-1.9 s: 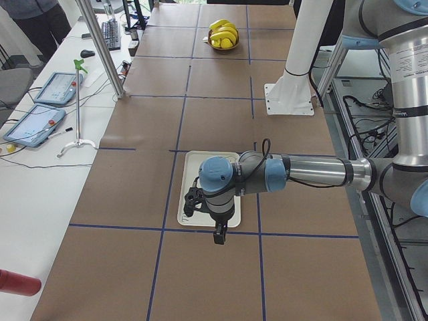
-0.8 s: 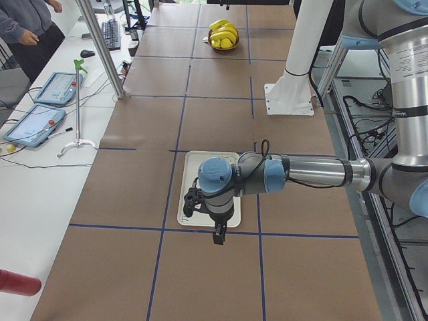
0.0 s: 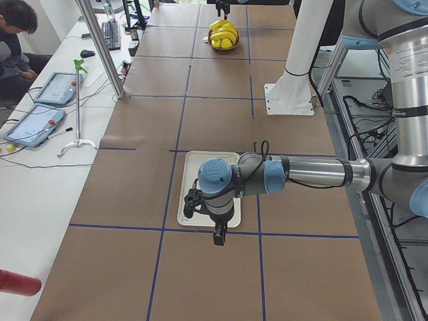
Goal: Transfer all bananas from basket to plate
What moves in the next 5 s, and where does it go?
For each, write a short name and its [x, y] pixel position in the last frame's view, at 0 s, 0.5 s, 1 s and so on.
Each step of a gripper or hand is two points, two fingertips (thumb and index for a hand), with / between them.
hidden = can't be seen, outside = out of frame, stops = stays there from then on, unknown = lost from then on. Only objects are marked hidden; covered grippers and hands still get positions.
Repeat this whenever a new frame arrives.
yellow banana: [220, 24] [220, 24] [220, 24] [219, 23] [218, 20] [215, 14] [211, 6] [205, 13] [200, 21] [205, 31] [210, 42]
hand on the left: [34, 76]/[32, 80] [17, 79]/[15, 83] [6, 82]/[4, 86] outside outside outside outside outside outside outside outside
robot's left gripper: [222, 241]/[227, 216] [222, 241]/[227, 216] [223, 241]/[227, 216] [223, 241]/[227, 216] [222, 241]/[227, 216] [220, 238]/[225, 214] [219, 237]/[224, 213] [200, 229]/[210, 207] [185, 201]/[196, 180] [182, 169]/[192, 150] [185, 132]/[191, 114]
robot's right gripper: [224, 22]/[218, 19] [223, 24]/[218, 21] [225, 26]/[220, 24] [224, 27]/[222, 25] [223, 24]/[221, 23] [222, 19]/[220, 18] [216, 11]/[215, 9] [207, 10]/[206, 8] [205, 24]/[204, 23] [208, 38]/[207, 37] [213, 50]/[212, 49]

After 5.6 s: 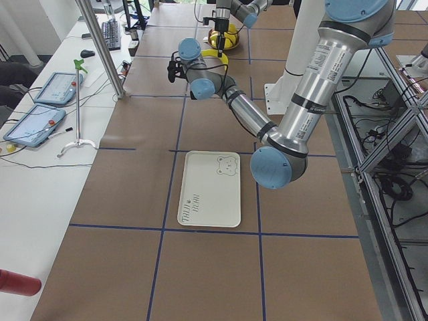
yellow banana: [215, 54] [217, 58] [218, 62] [219, 66] [219, 66] [219, 66] [215, 74] [212, 83] [209, 92] [211, 124] [213, 157]
robot's left gripper: [196, 97]/[197, 79] [201, 84]/[200, 67] [208, 74]/[206, 57] [211, 71]/[209, 57] [212, 71]/[211, 59] [213, 70]/[212, 60] [213, 68]/[212, 62] [212, 72]/[211, 66] [204, 94]/[203, 88] [198, 126]/[195, 120] [201, 165]/[199, 160]
robot's right gripper: [219, 59]/[218, 59] [223, 67]/[222, 68] [225, 70]/[224, 70] [225, 70]/[224, 70] [225, 70]/[224, 70] [225, 70]/[224, 70] [225, 69]/[224, 69] [225, 65]/[223, 66] [224, 62]/[223, 63] [220, 60]/[220, 57] [216, 54]/[215, 48]

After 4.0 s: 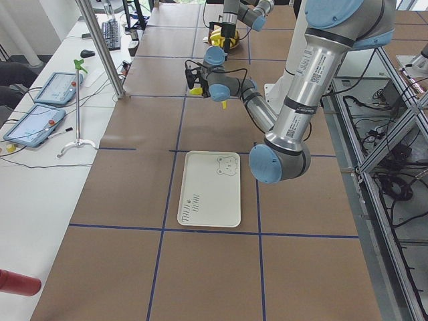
yellow banana: [209, 93] [211, 126] [213, 159] [214, 189] [211, 204] [209, 211] stops
robot's left gripper: [203, 96]/[202, 90] [198, 128]/[195, 122] [202, 168]/[199, 162] [206, 194]/[204, 189] [203, 210]/[200, 204] [198, 214]/[193, 202] [196, 208]/[191, 190] [195, 206]/[190, 188] stops
robot's right gripper: [224, 62]/[223, 62] [220, 60]/[220, 56] [216, 54]/[215, 47] [214, 44]/[212, 38] [214, 43]/[212, 36] [216, 39]/[214, 32] [223, 31]/[220, 24] [229, 29]/[224, 23] [231, 25]/[224, 20] [231, 26]/[225, 22] [231, 29]/[226, 25]

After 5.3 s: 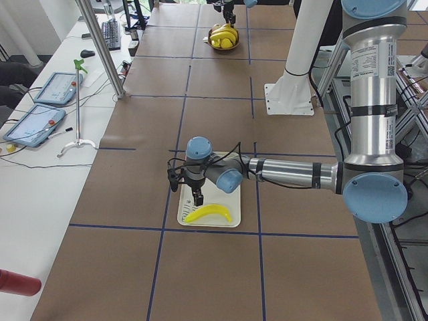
yellow banana: [225, 30] [225, 30] [224, 29] [218, 25] [212, 21] [207, 21] [202, 26] [204, 36] [211, 50] [217, 60] [217, 62]
robot's left gripper: [196, 204]/[191, 186] [196, 204]/[192, 186] [197, 205]/[192, 186] [197, 205]/[192, 187] [195, 200]/[190, 182] [188, 174]/[188, 155] [188, 137]/[188, 118] [189, 108]/[186, 90] [194, 90]/[188, 73] [200, 78]/[192, 62] [210, 73]/[201, 58]
robot's right gripper: [231, 30]/[227, 27] [230, 31]/[228, 29] [229, 30]/[227, 28] [226, 24]/[223, 22] [220, 22]/[217, 20] [211, 21]/[210, 19] [208, 27]/[206, 25] [211, 39]/[210, 38] [218, 54]/[217, 54] [223, 64]/[222, 65] [224, 68]/[223, 68]

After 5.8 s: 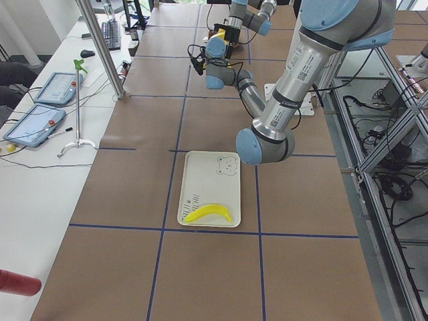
yellow banana: [218, 64] [218, 64] [212, 78] [203, 101] [198, 128] [201, 161] [204, 188] [203, 192] [201, 195] stops
robot's left gripper: [212, 70]/[207, 61] [212, 68]/[208, 62] [210, 75]/[206, 69] [197, 98]/[194, 92] [195, 136]/[191, 130] [199, 172]/[195, 166] [199, 197]/[195, 191] [198, 203]/[191, 191] [195, 187]/[188, 168] [196, 180]/[190, 161] [196, 179]/[190, 160]
robot's right gripper: [224, 68]/[223, 68] [223, 66]/[221, 67] [222, 62]/[220, 63] [216, 56]/[215, 56] [211, 52]/[211, 49] [211, 41]/[209, 36] [214, 36]/[211, 30] [214, 33]/[211, 27] [219, 27]/[215, 21] [222, 27]/[218, 21] [226, 33]/[222, 27]

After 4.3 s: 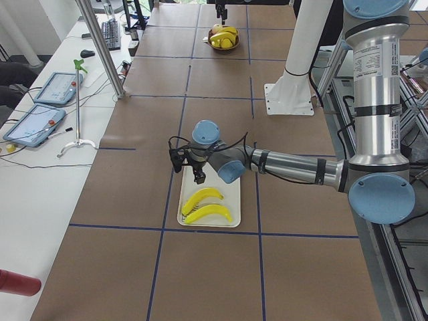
yellow banana: [224, 36] [224, 36] [224, 36] [224, 36] [224, 34] [223, 31] [220, 32] [215, 35] [210, 38] [214, 48] [218, 59]
robot's left gripper: [196, 181]/[190, 162] [196, 179]/[190, 160] [196, 179]/[190, 160] [197, 179]/[190, 160] [197, 179]/[191, 161] [197, 179]/[191, 161] [196, 178]/[190, 159] [193, 161]/[190, 143] [190, 135]/[189, 117] [194, 108]/[192, 90] [201, 86]/[197, 69]
robot's right gripper: [222, 26]/[217, 20] [224, 30]/[220, 24] [228, 37]/[224, 31] [230, 41]/[227, 36] [230, 42]/[227, 37] [230, 39]/[228, 37] [227, 32]/[226, 30] [221, 32]/[219, 30] [218, 43]/[217, 42] [221, 57]/[220, 56] [225, 69]/[224, 68]

